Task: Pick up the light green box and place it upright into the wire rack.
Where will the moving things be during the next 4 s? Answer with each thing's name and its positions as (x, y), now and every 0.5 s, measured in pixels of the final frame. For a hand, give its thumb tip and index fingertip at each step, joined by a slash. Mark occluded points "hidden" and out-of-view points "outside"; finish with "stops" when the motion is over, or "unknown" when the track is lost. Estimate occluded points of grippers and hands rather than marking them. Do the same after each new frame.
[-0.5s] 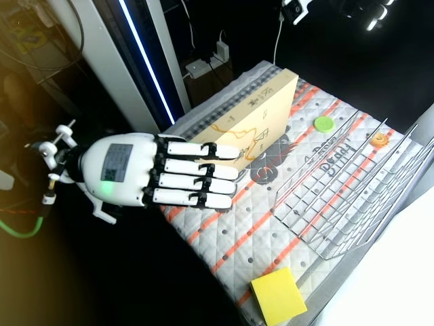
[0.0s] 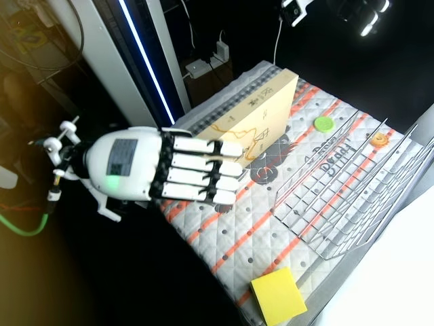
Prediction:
pale flat cardboard box: (244, 132) (243, 131) (242, 131) (253, 116) (289, 91) (325, 93) (335, 112) (336, 123) (337, 129)
left robot hand: (192, 134)/(243, 149) (201, 133)/(245, 147) (210, 132)/(247, 145) (218, 115)/(252, 135) (249, 87)/(285, 111) (292, 80)/(331, 105) (310, 99)/(348, 119) (314, 107)/(359, 124) (317, 112)/(366, 126)
right robot hand: (363, 35)/(381, 11) (361, 37)/(380, 15) (359, 39)/(380, 18) (359, 40)/(380, 18) (362, 38)/(381, 14) outside outside outside (355, 42)/(375, 22)

